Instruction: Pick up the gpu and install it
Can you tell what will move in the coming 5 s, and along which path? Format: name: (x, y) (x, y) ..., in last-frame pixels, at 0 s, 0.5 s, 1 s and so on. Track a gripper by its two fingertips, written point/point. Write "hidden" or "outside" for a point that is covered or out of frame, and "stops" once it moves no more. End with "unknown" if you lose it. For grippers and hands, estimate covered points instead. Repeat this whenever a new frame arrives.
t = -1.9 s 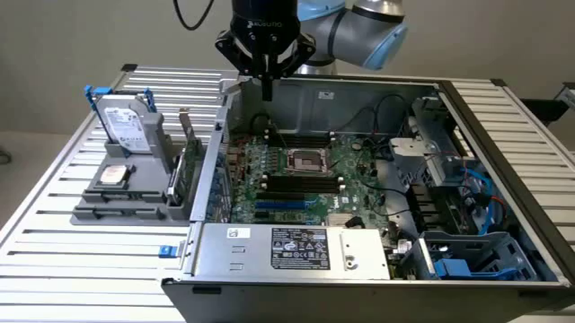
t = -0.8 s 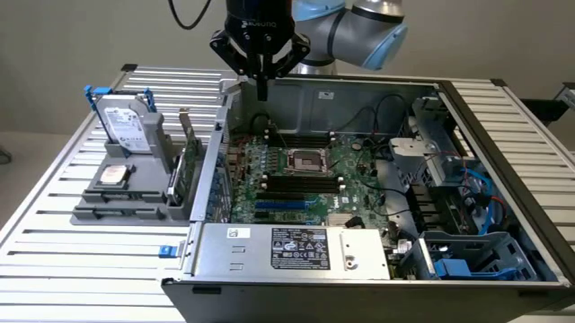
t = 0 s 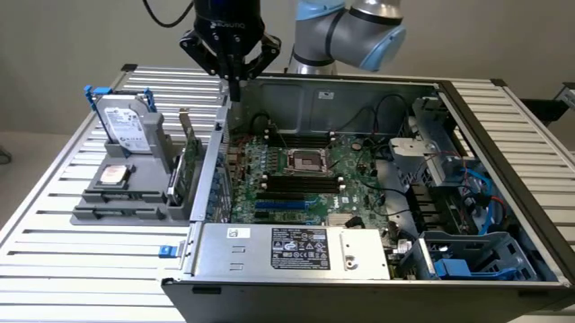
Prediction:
gripper: (237, 97)/(237, 97) (222, 99)/(222, 99) (207, 101)/(207, 101) (193, 104)/(192, 104) (178, 108)/(178, 108) (165, 113)/(164, 113) (151, 117)/(151, 117) (146, 121)/(145, 121) (143, 125)/(142, 125) (141, 128)/(140, 128) (139, 133)/(139, 133)

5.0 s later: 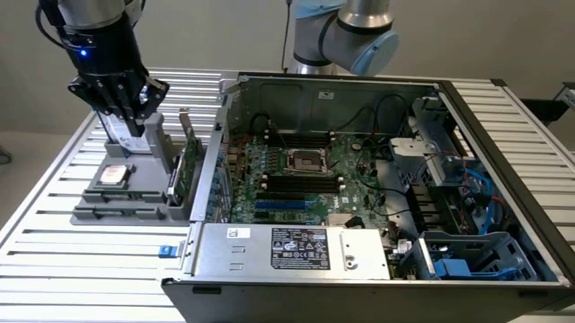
gripper: (139, 133)/(139, 133) (133, 137)/(132, 137) (126, 140)/(126, 140) (123, 143)/(123, 143) (117, 146)/(117, 146) (110, 149)/(110, 149) (104, 151)/(103, 151) stops

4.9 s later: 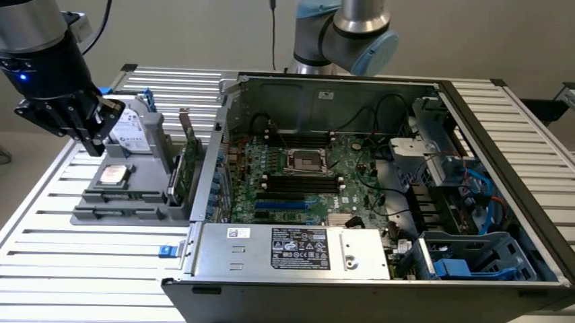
gripper: (99, 152)/(99, 152) (107, 150)/(107, 150) (119, 148)/(119, 148) (130, 146)/(129, 146) (140, 143)/(139, 143) (146, 140)/(146, 140) (151, 137)/(151, 137) (156, 136)/(155, 136) (162, 136)/(161, 136) (168, 137)/(157, 137) (174, 139)/(153, 139)

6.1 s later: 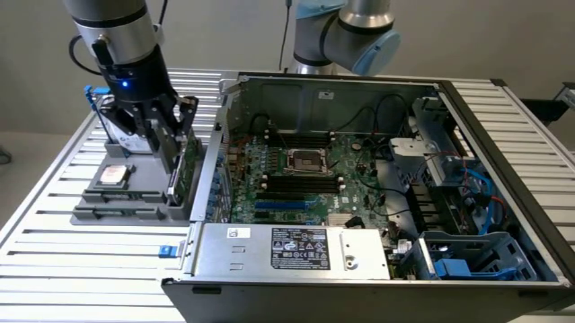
gripper: (178, 147)/(158, 147) (180, 150)/(161, 150) (182, 153)/(163, 153) (184, 156)/(165, 157) (185, 160)/(166, 160) (187, 163)/(168, 164) (188, 166)/(170, 166) (189, 167)/(170, 167) stops

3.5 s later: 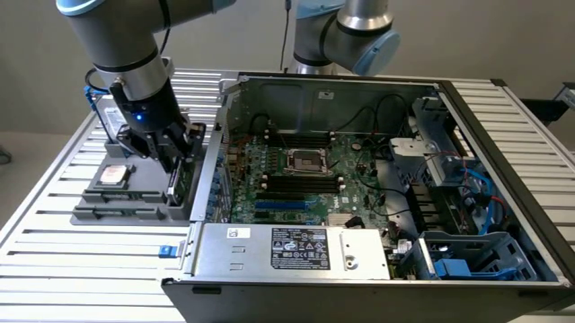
green graphics card: (183, 169) (183, 169) (183, 169) (183, 169) (183, 169) (183, 169) (183, 169) (182, 165) (181, 162) (180, 159) (179, 156)
gripper: (189, 167)/(170, 167) (188, 168)/(170, 168) (188, 169)/(170, 169) (187, 170)/(171, 170) (184, 171)/(175, 171) (184, 171)/(175, 171) (184, 171)/(175, 171) (184, 171)/(175, 171) (184, 171)/(175, 171) (182, 165)/(173, 165) (179, 157)/(170, 157)

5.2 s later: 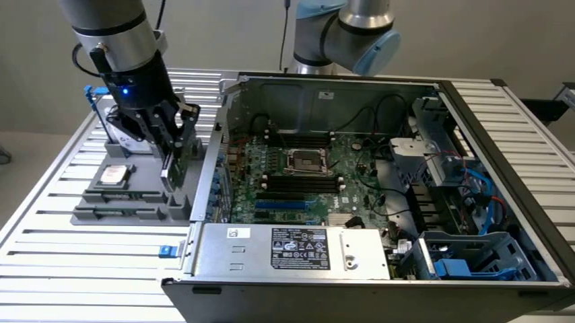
green graphics card: (179, 154) (177, 145) (176, 136) (174, 127) (172, 118) (183, 106) (193, 94) (206, 84) (219, 80) (234, 80) (250, 81)
gripper: (178, 153)/(168, 153) (175, 144)/(165, 144) (172, 133)/(161, 133) (169, 122)/(158, 122) (172, 110)/(161, 111) (181, 98)/(169, 98) (194, 84)/(182, 84) (207, 70)/(195, 70) (223, 65)/(210, 65) (239, 66)/(226, 66) (255, 67)/(243, 66)

